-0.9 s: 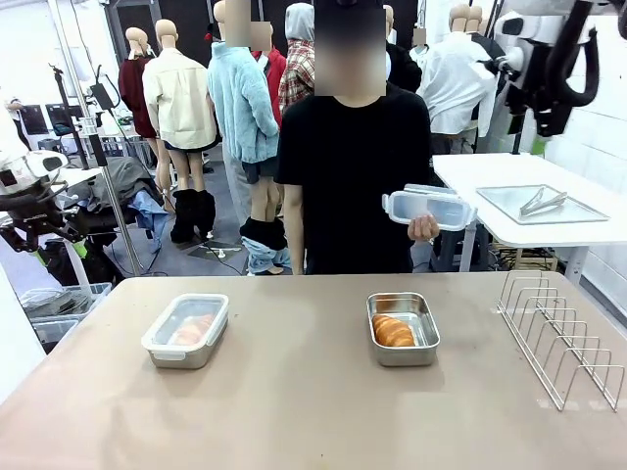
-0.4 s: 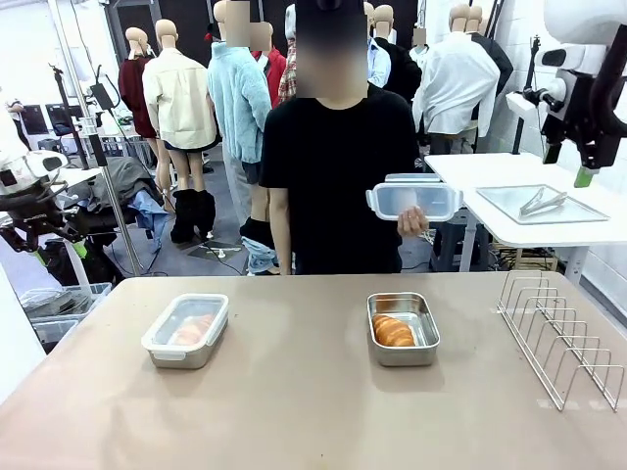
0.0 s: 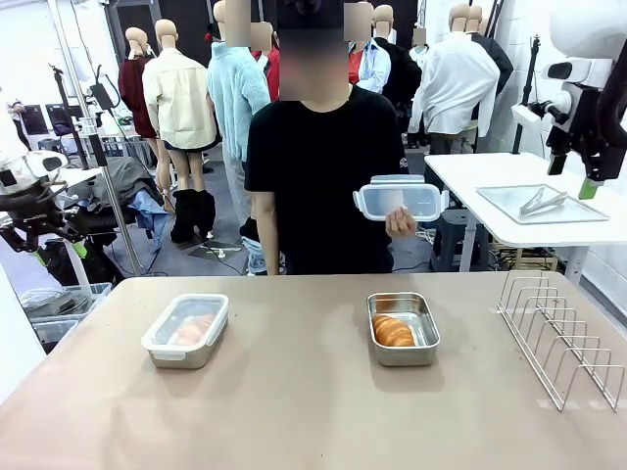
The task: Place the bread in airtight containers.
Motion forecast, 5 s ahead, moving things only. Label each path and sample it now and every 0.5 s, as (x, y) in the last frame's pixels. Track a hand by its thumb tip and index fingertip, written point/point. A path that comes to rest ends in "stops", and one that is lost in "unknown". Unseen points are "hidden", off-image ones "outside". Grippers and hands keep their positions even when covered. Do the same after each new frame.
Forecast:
clear plastic lid: (401, 200) (396, 202) (392, 208) (388, 216) (385, 223) (389, 250) (396, 281) (402, 313) (403, 319) stops
hand on the left: outside outside outside outside (380, 197)/(389, 196) (380, 228)/(383, 232) (380, 267)/(375, 278) (379, 306)/(367, 324) (382, 321)/(376, 337) (390, 329)/(390, 344) (415, 337)/(410, 353)
hand on the right: (395, 194)/(405, 208) (390, 196)/(401, 209) (390, 197)/(397, 211) (392, 197)/(393, 213) (393, 198)/(390, 215) (401, 229)/(406, 246) (409, 267)/(427, 285) (418, 306)/(448, 324) (415, 318)/(446, 338) (409, 319)/(435, 338) (398, 301)/(412, 311)

